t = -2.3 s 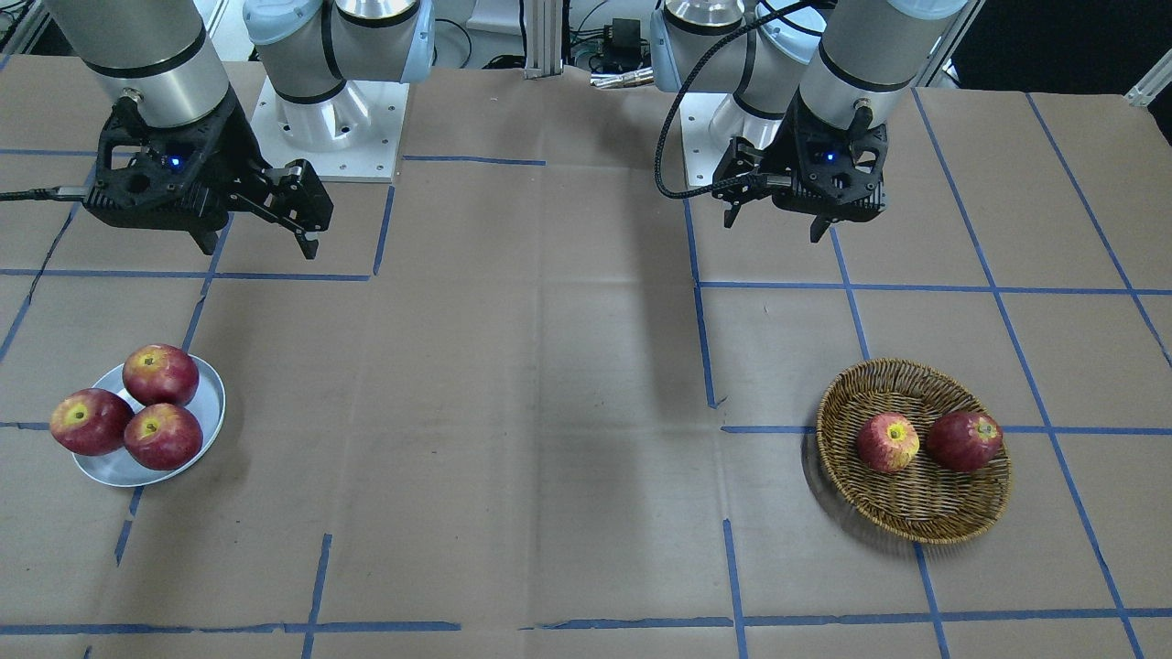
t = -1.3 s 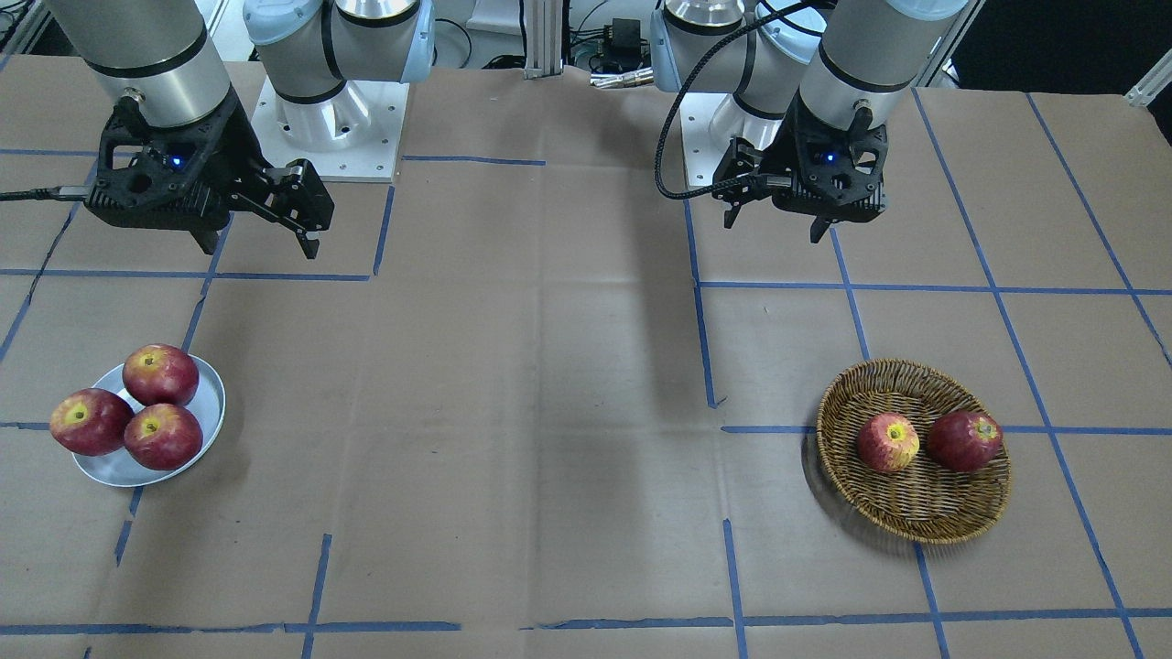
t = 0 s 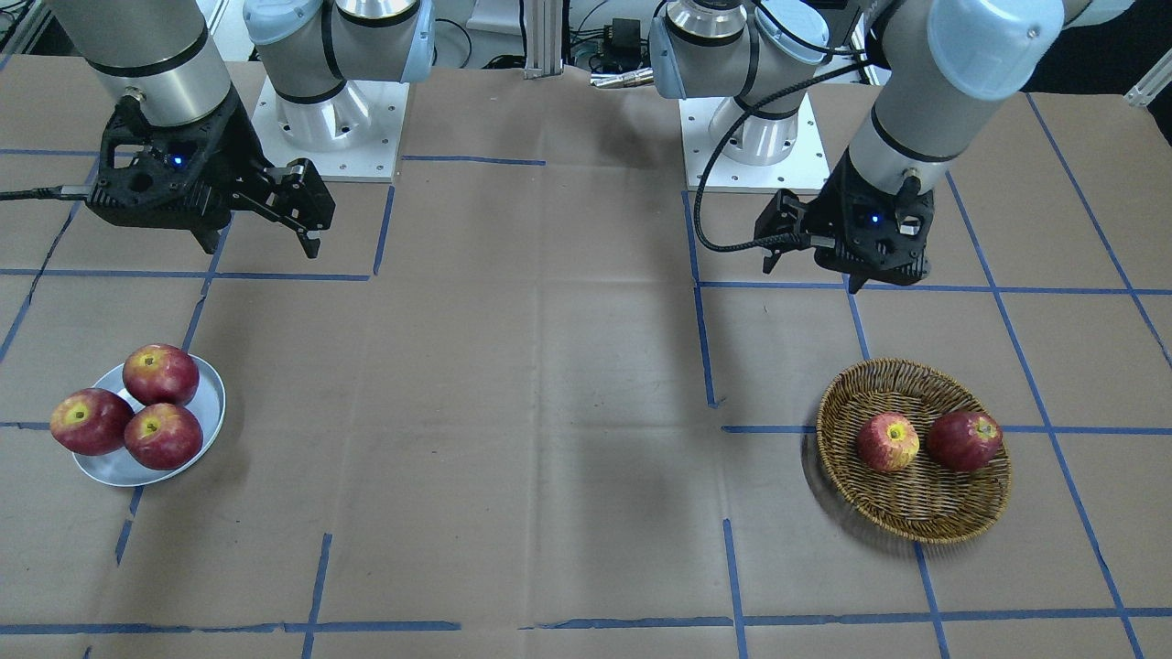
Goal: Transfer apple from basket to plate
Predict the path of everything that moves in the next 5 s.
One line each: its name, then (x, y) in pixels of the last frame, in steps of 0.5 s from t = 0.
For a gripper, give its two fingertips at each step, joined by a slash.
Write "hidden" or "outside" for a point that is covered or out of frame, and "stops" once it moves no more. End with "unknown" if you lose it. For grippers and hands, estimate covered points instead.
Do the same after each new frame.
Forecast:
red-yellow apple: (888, 441) (888, 441) (888, 441) (888, 441) (888, 441) (888, 441) (831, 418) (758, 389) (686, 366) (623, 374) (561, 382)
robot's left gripper: (846, 288)/(769, 270) (896, 373)/(822, 353) (922, 416)/(851, 394) (933, 434)/(865, 413) (920, 453)/(855, 431) (911, 454)/(848, 432) (900, 451)/(857, 438) (859, 413)/(815, 408) (692, 356)/(649, 361) (572, 371)/(533, 379) (554, 381)/(516, 389)

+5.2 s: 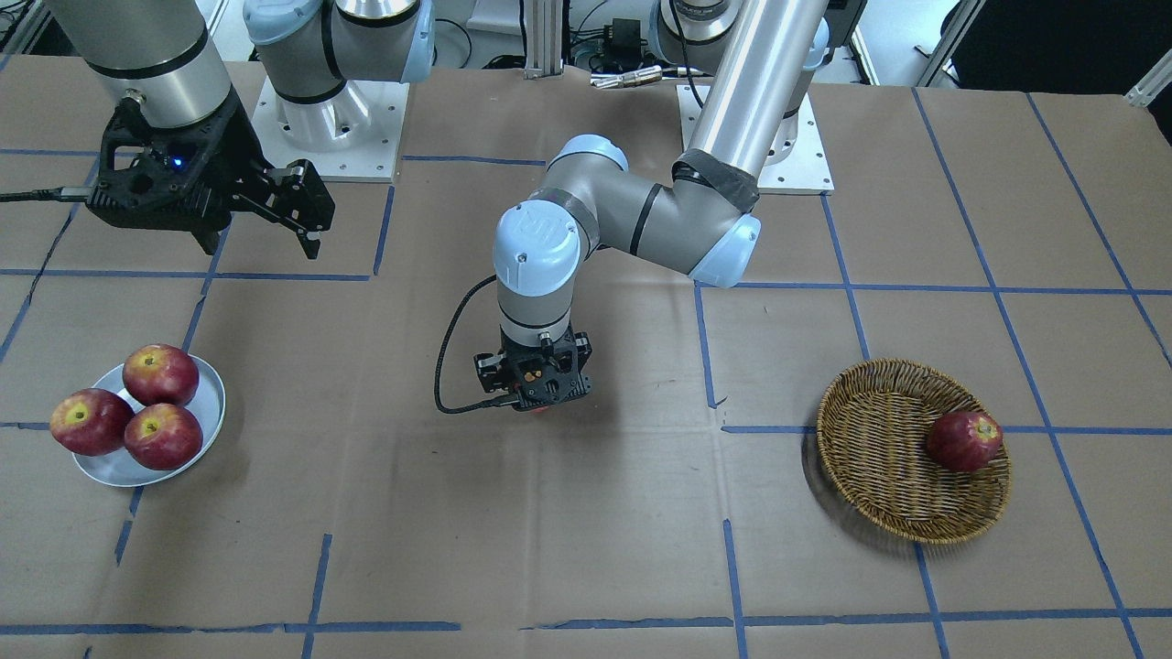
robot's left gripper: (554, 382)/(515, 390) (554, 384)/(514, 393) (567, 378)/(504, 392) (599, 349)/(529, 357) (718, 252)/(639, 243) (768, 204)/(690, 189) (769, 205)/(693, 191) (769, 221)/(692, 206) stops
robot's right gripper: (312, 252)/(220, 249) (313, 253)/(220, 250) (313, 254)/(221, 250) (315, 253)/(223, 249) (322, 256)/(231, 253) (410, 292)/(323, 289) (521, 356)/(444, 352) (563, 395)/(494, 392) (561, 396)/(496, 394) (560, 391)/(500, 390) (552, 394)/(508, 393)

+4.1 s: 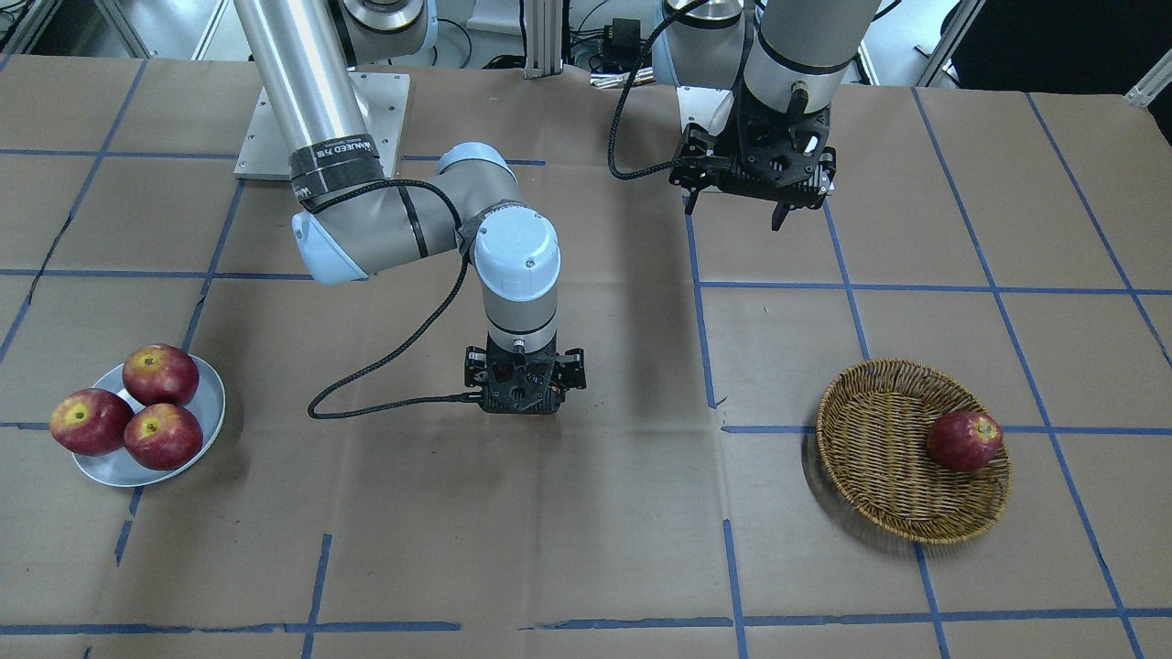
red-yellow apple: (533, 386) (532, 388) (531, 389) (415, 382) (267, 374) (200, 374) (134, 375) (109, 383) stops
robot's right gripper: (560, 395)/(496, 394) (559, 391)/(501, 390) (552, 394)/(508, 394) (485, 384)/(437, 382) (288, 376)/(232, 377) (136, 364)/(78, 371) (138, 369)/(84, 376) (144, 389)/(92, 396) (144, 393)/(81, 401) (142, 380)/(58, 390) (175, 329)/(87, 339)

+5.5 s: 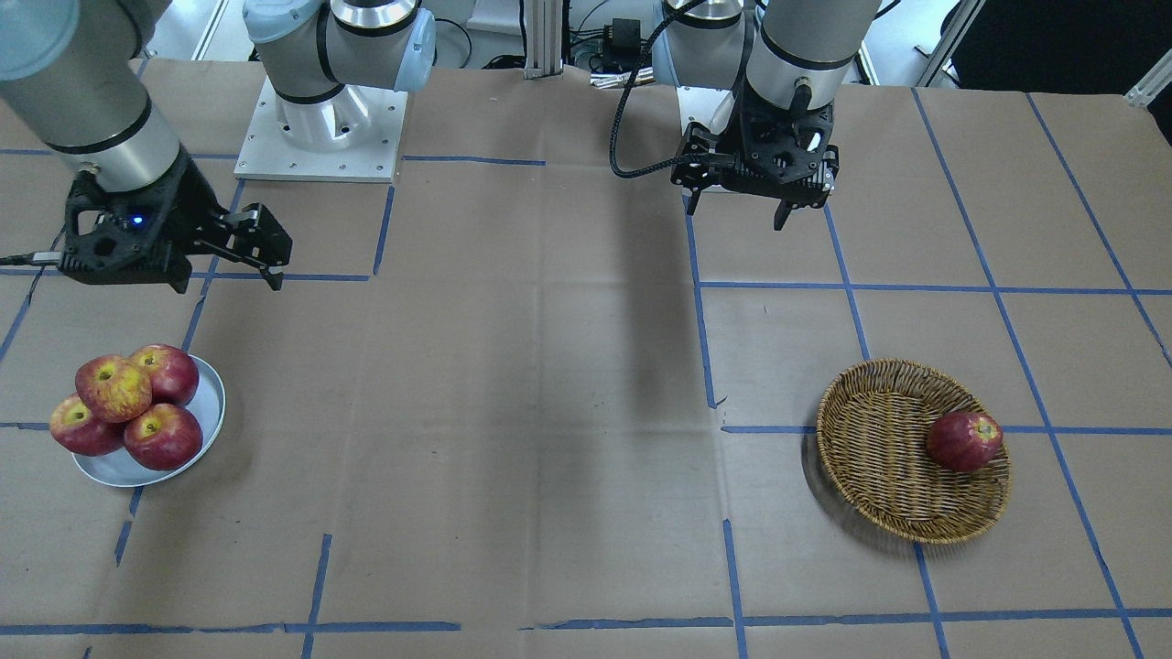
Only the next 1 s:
robot's right gripper: (284, 280)/(197, 282) (317, 236)/(230, 237) (325, 237)/(236, 238)

